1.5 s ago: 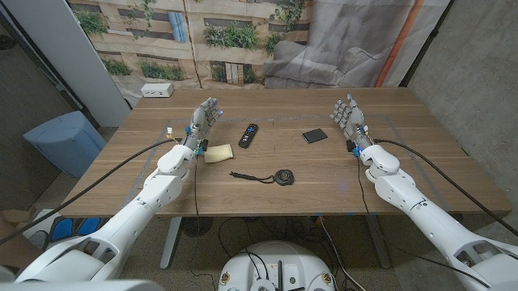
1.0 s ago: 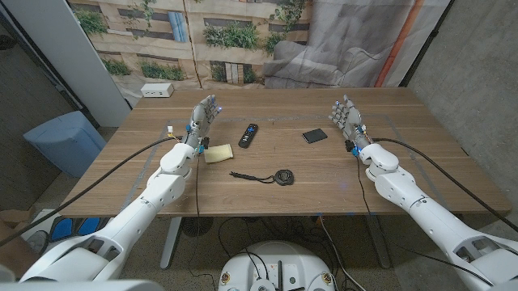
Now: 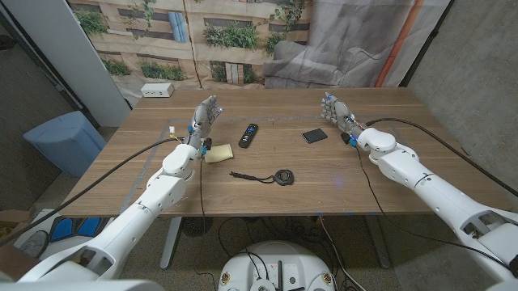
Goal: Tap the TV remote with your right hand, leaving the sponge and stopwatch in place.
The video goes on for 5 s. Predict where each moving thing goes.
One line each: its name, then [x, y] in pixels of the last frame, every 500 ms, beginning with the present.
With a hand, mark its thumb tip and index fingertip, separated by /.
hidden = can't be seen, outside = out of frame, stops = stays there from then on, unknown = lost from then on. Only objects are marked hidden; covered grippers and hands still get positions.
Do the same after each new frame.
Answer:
left robot hand: [222, 109]/[215, 97] [220, 112]/[213, 100] [218, 116]/[212, 102] [216, 117]/[209, 103] stops
right robot hand: [327, 94]/[323, 99] [317, 94]/[312, 96] [307, 94]/[301, 93] [294, 95]/[294, 90] [282, 99]/[285, 91] [270, 100]/[274, 92] [261, 107]/[262, 99] [257, 113]/[256, 105] [253, 118]/[254, 110] [252, 121]/[253, 115] [251, 124]/[252, 118]

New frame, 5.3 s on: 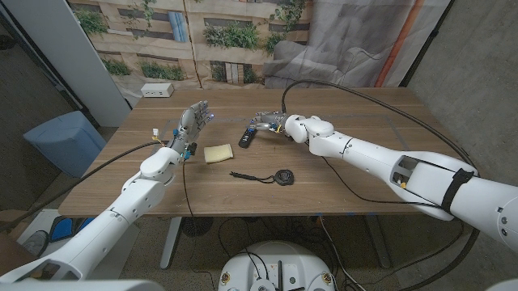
right robot hand: [250, 126]/[252, 120] [250, 128]/[251, 123] [253, 129]/[252, 124] [253, 129]/[251, 124] [252, 130]/[251, 124] [252, 130]/[250, 125] [251, 130]/[250, 125] [252, 128]/[253, 123] [252, 125]/[253, 120] [251, 119]/[252, 114] [257, 113]/[256, 108]

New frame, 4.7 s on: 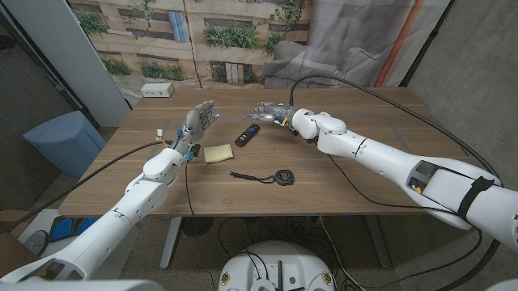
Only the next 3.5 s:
right robot hand: [252, 116]/[252, 112] [261, 111]/[260, 106] [271, 105]/[268, 101] [282, 99]/[278, 96] [299, 99]/[295, 96] [314, 102]/[310, 99] [326, 105]/[323, 100] [338, 106]/[335, 101]

